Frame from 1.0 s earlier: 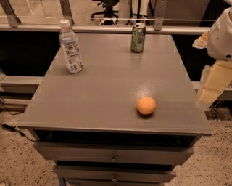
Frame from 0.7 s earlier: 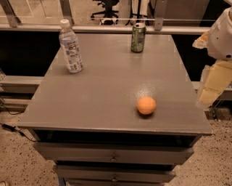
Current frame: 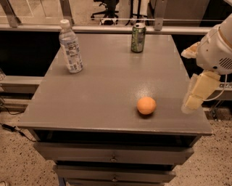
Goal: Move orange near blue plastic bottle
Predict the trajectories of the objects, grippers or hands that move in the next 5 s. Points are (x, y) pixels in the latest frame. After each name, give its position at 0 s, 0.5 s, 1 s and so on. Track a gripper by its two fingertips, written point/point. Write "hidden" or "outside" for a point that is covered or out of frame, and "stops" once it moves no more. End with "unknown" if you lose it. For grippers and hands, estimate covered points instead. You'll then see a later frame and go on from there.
orange: (146, 105) (146, 105) (146, 105) (146, 105) (146, 105) (146, 101) (144, 93) (147, 75) (147, 70) (135, 62) (123, 54)
robot gripper: (186, 111)/(182, 54) (173, 117)/(171, 64) (164, 123)/(162, 72) (157, 129)/(155, 78) (148, 125)/(149, 84) (143, 111)/(144, 92) (141, 102)/(142, 84) (145, 86)/(146, 67) (145, 80)/(146, 61) (132, 71)/(135, 54) (119, 62)/(123, 48)

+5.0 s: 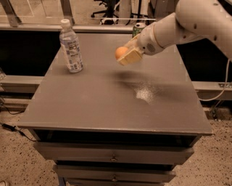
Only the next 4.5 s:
orange: (123, 54) (111, 54) (99, 55) (93, 59) (88, 62) (87, 63) (86, 66) stops
robot gripper: (119, 62)/(123, 48) (107, 62)/(111, 48) (95, 62)/(100, 49) (89, 66)/(94, 53) (85, 69)/(90, 56) (83, 70)/(90, 55) (82, 75)/(93, 51) (85, 77)/(98, 49) (93, 77)/(107, 48) (113, 74)/(131, 43)

